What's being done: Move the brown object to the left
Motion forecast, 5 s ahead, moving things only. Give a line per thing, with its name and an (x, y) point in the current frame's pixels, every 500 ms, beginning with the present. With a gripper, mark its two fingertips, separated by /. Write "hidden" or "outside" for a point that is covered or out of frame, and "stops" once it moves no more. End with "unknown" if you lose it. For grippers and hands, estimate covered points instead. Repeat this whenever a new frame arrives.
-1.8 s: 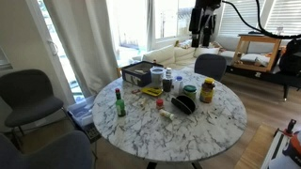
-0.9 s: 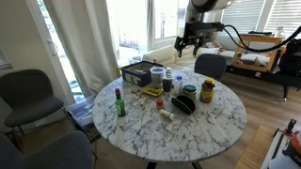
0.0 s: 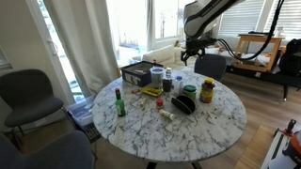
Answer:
gripper: (199, 62)/(187, 65) (194, 69)/(182, 69) (187, 71)/(178, 71) (185, 71)/(177, 70) (185, 76)/(178, 78) (184, 79)/(178, 81) (180, 78)/(173, 80) (177, 79)/(171, 80) (173, 79)/(167, 80) (178, 79)/(171, 80) (181, 79)/(174, 80)

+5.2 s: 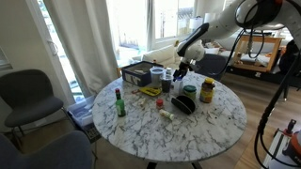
brown wooden block: (174, 87) (174, 87) (174, 87) (174, 87) (180, 75) (175, 54) (162, 52) (158, 58) (154, 67) (147, 77) (146, 81)
gripper: (180, 80)/(175, 81) (180, 85)/(174, 86) (178, 86)/(175, 86) (175, 86)/(174, 86) (185, 77)/(184, 78) (178, 54)/(177, 54) (165, 50)/(165, 50) (161, 62)/(161, 63) (156, 65)/(157, 65) (149, 75)/(150, 77) (149, 79)/(151, 80)

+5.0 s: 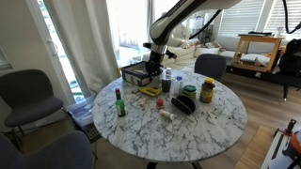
brown wooden block: (146, 81) (142, 85) (142, 92) (146, 92) (151, 91) (151, 92) (148, 95) (144, 95) (142, 96) (140, 97) (140, 98)
gripper: (149, 79)/(151, 80) (143, 82)/(145, 84) (146, 90)/(148, 91) (150, 91)/(152, 91) (154, 87)/(156, 87) (151, 88)/(153, 88) (149, 93)/(152, 93) (146, 93)/(148, 94) (142, 94)/(144, 95) stops

